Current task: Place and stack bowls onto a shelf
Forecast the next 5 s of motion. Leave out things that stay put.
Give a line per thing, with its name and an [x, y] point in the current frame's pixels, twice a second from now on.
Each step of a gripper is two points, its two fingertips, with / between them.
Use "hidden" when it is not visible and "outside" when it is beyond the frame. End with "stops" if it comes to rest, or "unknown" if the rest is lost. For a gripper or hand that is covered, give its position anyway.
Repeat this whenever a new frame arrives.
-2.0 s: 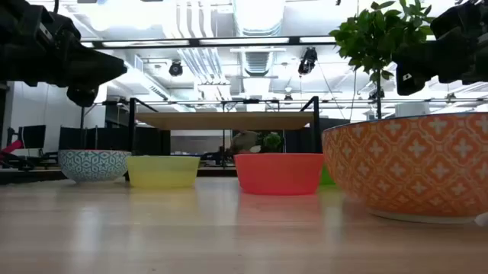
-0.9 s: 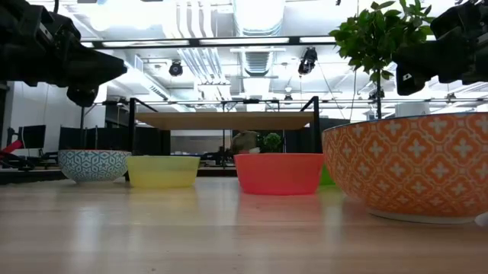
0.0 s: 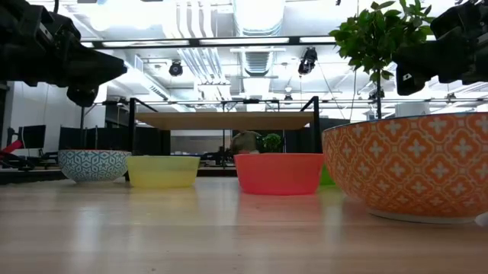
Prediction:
robot's left gripper: [125, 70]/[122, 65] [125, 70]/[122, 65] [116, 14]/[111, 6] [113, 10]/[109, 1] outside outside [132, 1]/outside [138, 1]/outside stops
robot's right gripper: [395, 69]/[391, 71] [394, 69]/[391, 71] [393, 55]/[390, 58] [384, 25]/[381, 28] [328, 34]/[327, 37] [295, 70]/[295, 73] [290, 88]/[291, 91] [320, 98]/[322, 100] [333, 107]/[335, 109] [325, 131]/[327, 133] [348, 107]/[350, 108]

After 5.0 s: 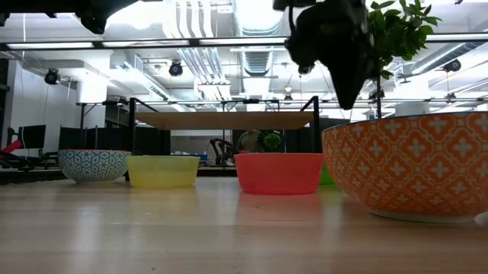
red patterned bowl: hidden hidden hidden hidden [363, 94] [334, 90] [286, 84] [262, 94] [265, 102] stops
robot's right gripper: [347, 107]/[348, 109] [354, 107]/[360, 111] [368, 153]/[373, 151] [370, 162]/[370, 162] [376, 121]/[376, 121] [304, 23]/[304, 23] [252, 50]/[252, 50] [263, 94]/[263, 94] [266, 100]/[266, 100] [266, 91]/[267, 90] [264, 37]/[263, 41]

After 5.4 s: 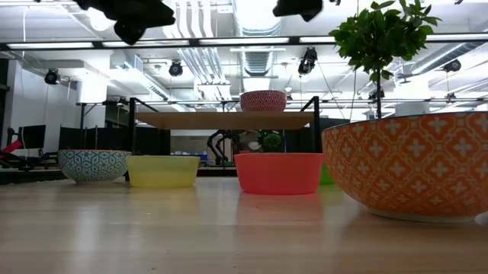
yellow plastic bowl: [163, 172] [163, 172] [163, 172] [166, 160] [168, 149] [171, 136] [177, 122] [183, 108] [187, 99] [183, 104] [182, 105]
robot's left gripper: [173, 21]/[172, 16] [155, 79]/[154, 76] [140, 137]/[136, 137] [145, 171]/[134, 178] [139, 175]/[138, 175] [169, 94]/[169, 94] [193, 65]/[193, 65] [184, 88]/[184, 88] [187, 87]/[187, 87] [185, 99]/[185, 99] [186, 98]/[186, 97]
robot's right gripper: [280, 11]/[276, 17] [319, 28]/[313, 34] [323, 30]/[317, 35] stops

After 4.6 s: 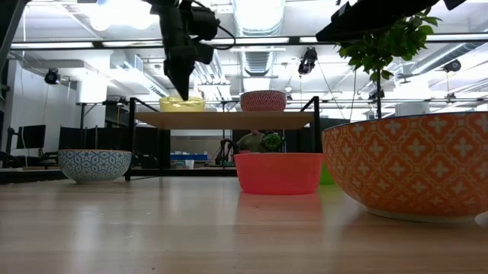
robot's left gripper: [184, 100]/[184, 100] [187, 93]/[188, 92] [208, 46]/[209, 41] [196, 13]/[196, 9] [170, 38]/[170, 34] [166, 46]/[166, 43] [166, 50]/[165, 47] [166, 50]/[165, 48] [166, 50]/[165, 47] [167, 47]/[166, 44] [167, 46]/[167, 43]
robot's right gripper: [324, 32]/[317, 37] [324, 32]/[317, 37] [321, 33]/[316, 40] [289, 50]/[289, 56] [300, 89]/[300, 91] [407, 88]/[417, 94] outside outside [481, 165]/outside outside [452, 79]/[452, 80]

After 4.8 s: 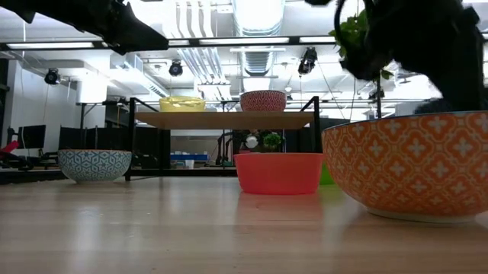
dark blue patterned bowl: [464, 131] [396, 108] [329, 85] [262, 62] [265, 79] [264, 84] [264, 87] stops
robot's left gripper: [167, 46]/[167, 43] [168, 45]/[167, 42] [168, 45]/[167, 42] [170, 35]/[170, 31] stops
robot's right gripper: [481, 114]/[481, 114] [355, 42]/[355, 42] [287, 47]/[287, 47] [260, 63]/[260, 63] [265, 83]/[265, 82] [265, 86]/[265, 86] [264, 84]/[265, 84] [251, 64]/[252, 66] [230, 67]/[230, 67] [235, 79]/[235, 79] [237, 80]/[237, 80]

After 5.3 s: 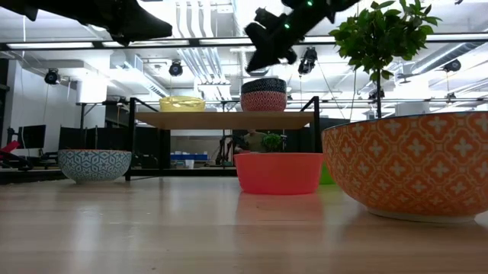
robot's left gripper: [171, 32]/[171, 29] [171, 32]/[171, 28] [171, 31]/[171, 28] [170, 38]/[170, 33] [159, 51]/[159, 40] [140, 68]/[138, 54] outside outside outside outside outside
robot's right gripper: [249, 70]/[249, 70] [272, 76]/[272, 76] [271, 63]/[271, 63] [282, 49]/[282, 49] [307, 64]/[307, 64] [313, 79]/[313, 79] stops

